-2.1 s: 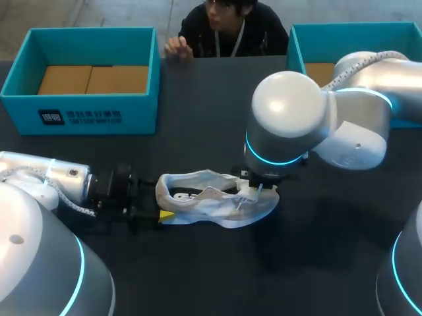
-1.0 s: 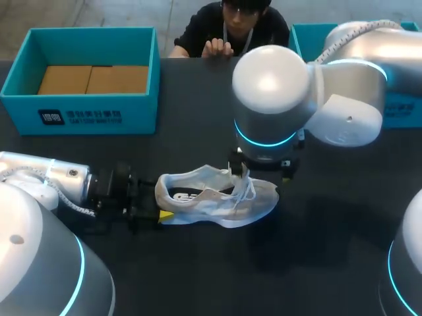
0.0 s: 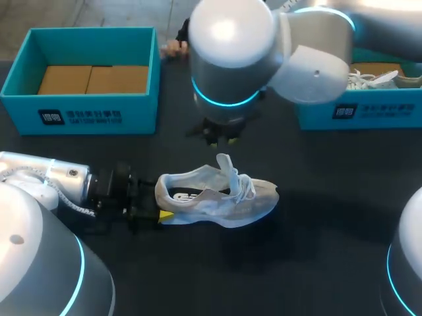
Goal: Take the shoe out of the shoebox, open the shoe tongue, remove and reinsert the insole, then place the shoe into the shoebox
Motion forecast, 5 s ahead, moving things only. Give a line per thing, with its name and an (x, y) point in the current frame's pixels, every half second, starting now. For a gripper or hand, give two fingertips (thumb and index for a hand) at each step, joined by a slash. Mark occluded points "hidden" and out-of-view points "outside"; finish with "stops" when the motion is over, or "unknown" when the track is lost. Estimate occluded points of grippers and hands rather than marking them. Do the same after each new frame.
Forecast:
hand on the left: (187, 51)/(183, 43) outside outside outside (164, 54)/(162, 61) (164, 54)/(162, 61) (164, 54)/(162, 61) (166, 53)/(163, 61) (169, 52)/(164, 61) (172, 51)/(166, 60) (175, 51)/(169, 59)
robot's right gripper: (216, 143)/(226, 140) (203, 150)/(203, 150) (203, 150)/(203, 150) (206, 162)/(206, 162) (198, 174)/(198, 174) (200, 186)/(200, 186) (201, 191)/(201, 191) (202, 198)/(204, 189) (198, 202)/(203, 181) (199, 207)/(203, 193) (202, 205)/(204, 200)

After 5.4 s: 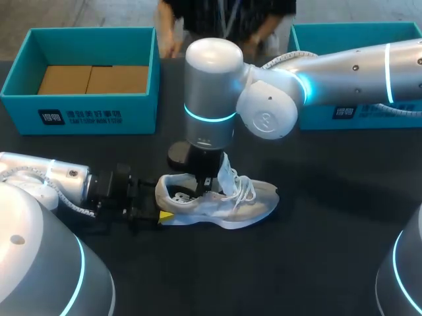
black insole with white logo: (216, 200) (216, 199) (216, 196) (215, 191) (211, 187) (204, 185) (199, 182) (199, 182) (201, 186) (204, 191) (204, 192)
hand on the right: (244, 56)/(249, 61) outside outside outside outside outside outside (165, 94)/(156, 96) (165, 125)/(157, 125) (166, 164)/(159, 162) (164, 124)/(164, 125)
hand on the left: (177, 51)/(171, 57) outside outside (153, 3)/(148, 7) (142, 7)/(137, 11) (123, 14)/(118, 18) (107, 19)/(103, 24) (104, 20)/(100, 24) (102, 22)/(98, 25) stops
robot's right gripper: (204, 202)/(204, 202) (207, 199)/(207, 199) (209, 188)/(209, 188) (213, 179)/(213, 179) (206, 170)/(206, 170) (195, 166)/(195, 166) (189, 170)/(191, 162) (191, 167)/(197, 149) (188, 164)/(195, 149) (192, 167)/(196, 158) (190, 169)/(195, 160)

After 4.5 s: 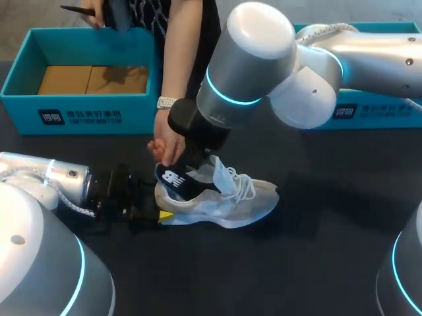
hand on the right: (166, 164)/(159, 162) (164, 124)/(164, 125) (175, 88)/(180, 89) (199, 57)/(205, 57) (196, 36)/(201, 36) (199, 27)/(204, 28) (184, 28)/(190, 27) (168, 29)/(173, 29) (165, 28)/(169, 32) (174, 39)/(179, 40) (174, 41)/(180, 42)
hand on the left: (101, 24)/(96, 27) (101, 24)/(96, 27) (108, 19)/(102, 24) (120, 10)/(113, 16) (116, 3)/(111, 6) outside outside outside (89, 1)/(83, 3) stops
robot's right gripper: (192, 167)/(196, 158) (190, 169)/(195, 160) (190, 170)/(193, 160) (184, 178)/(187, 169) (183, 182)/(185, 176) (187, 181)/(188, 179) (193, 172)/(193, 172) (200, 148)/(200, 148) (206, 136)/(206, 136) (193, 152)/(193, 152) (183, 168)/(185, 161)

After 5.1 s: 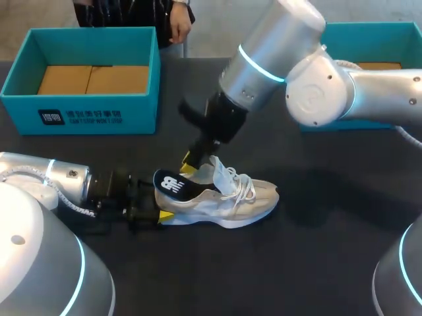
hand on the right: (174, 41)/(179, 43) (173, 43)/(179, 44) (173, 44)/(179, 45) (172, 44)/(178, 44) (172, 43)/(178, 44) (172, 42)/(178, 44) (172, 42)/(178, 43) (171, 41)/(177, 42) (167, 33)/(173, 35) (154, 26)/(160, 29) (152, 26)/(157, 29)
hand on the left: (91, 3)/(86, 5) (90, 5)/(84, 6) (88, 6)/(83, 7) (88, 6)/(82, 7) (87, 6)/(82, 7) (87, 6)/(81, 7) (86, 6)/(81, 7) (86, 6)/(81, 7) (83, 5)/(78, 6) stops
robot's right gripper: (184, 172)/(186, 165) (187, 181)/(189, 175) (191, 182)/(192, 178) (188, 181)/(188, 181) (193, 161)/(193, 161) (199, 149)/(199, 149) (197, 152)/(197, 152) (185, 168)/(185, 167) (185, 176)/(184, 172) (187, 179)/(187, 175) (186, 184)/(185, 179)

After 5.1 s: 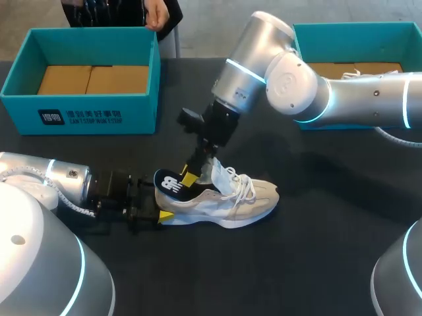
black insole with white logo: (204, 193) (204, 194) (203, 193) (199, 187) (190, 173) (184, 150) (184, 119) (186, 94) (189, 90) (185, 71) (198, 51)
robot's right gripper: (186, 185)/(185, 180) (184, 192)/(183, 187) (183, 191)/(183, 191) (183, 177)/(183, 177) (178, 158)/(178, 157) (172, 129)/(172, 129) (173, 97)/(173, 97) (175, 74)/(175, 73) (178, 75)/(178, 75) (174, 45)/(175, 44) (190, 16)/(190, 16)

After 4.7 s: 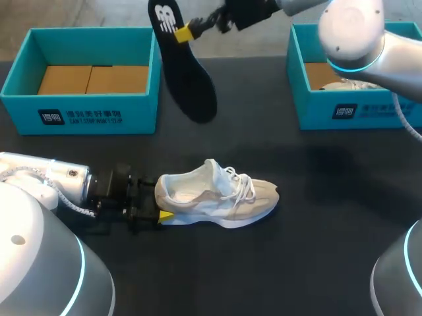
black insole with white logo: (184, 63) (207, 42) (226, 41) (239, 47) (244, 55) (248, 59) (254, 77) (259, 95) (264, 109) stops
robot's right gripper: (177, 37)/(178, 36) (203, 8)/(203, 8) (229, 2)/(229, 2) (237, 15)/(237, 15) (243, 22)/(243, 22) (248, 25)/(248, 25) (267, 34)/(267, 34) (268, 66)/(268, 66) (268, 71)/(268, 71) stops

